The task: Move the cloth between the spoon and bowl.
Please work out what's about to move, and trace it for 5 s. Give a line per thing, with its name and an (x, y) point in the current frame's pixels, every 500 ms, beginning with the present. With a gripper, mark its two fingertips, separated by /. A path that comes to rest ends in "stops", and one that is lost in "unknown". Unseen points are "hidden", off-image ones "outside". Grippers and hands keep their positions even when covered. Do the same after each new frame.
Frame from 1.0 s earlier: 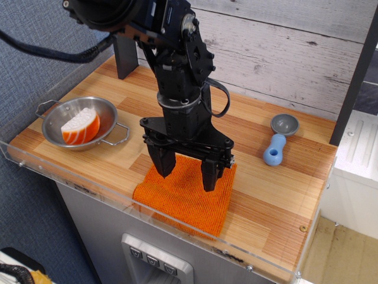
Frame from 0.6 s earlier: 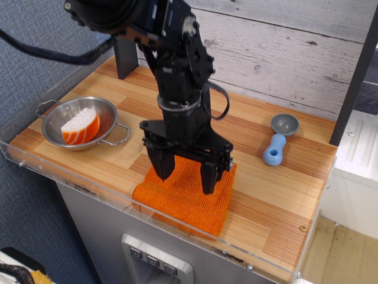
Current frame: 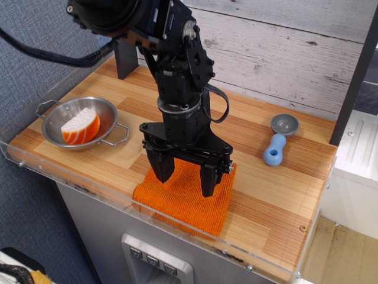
orange cloth: (187, 191) (192, 187) (199, 179) (208, 167) (213, 160) (218, 151) (225, 137) (228, 132) (230, 127) (223, 136) (211, 145)
black robot gripper: (163, 183)/(207, 197) (170, 189)/(212, 204) (178, 186)/(220, 200) (188, 171)/(226, 188) (194, 162)/(229, 182) (199, 154)/(235, 172) (207, 141)/(243, 156) (210, 136)/(245, 151) (213, 131)/(247, 146) (205, 141)/(241, 154) (194, 147)/(232, 157)

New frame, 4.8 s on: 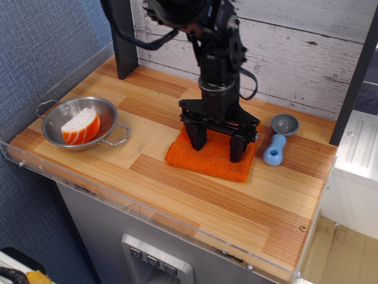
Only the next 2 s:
orange cloth: (216, 145) (205, 145) stops
black robot gripper: (198, 150)/(235, 162) (187, 142)/(226, 150) (192, 125)/(234, 136) (191, 116)/(235, 126) (190, 111)/(236, 121)

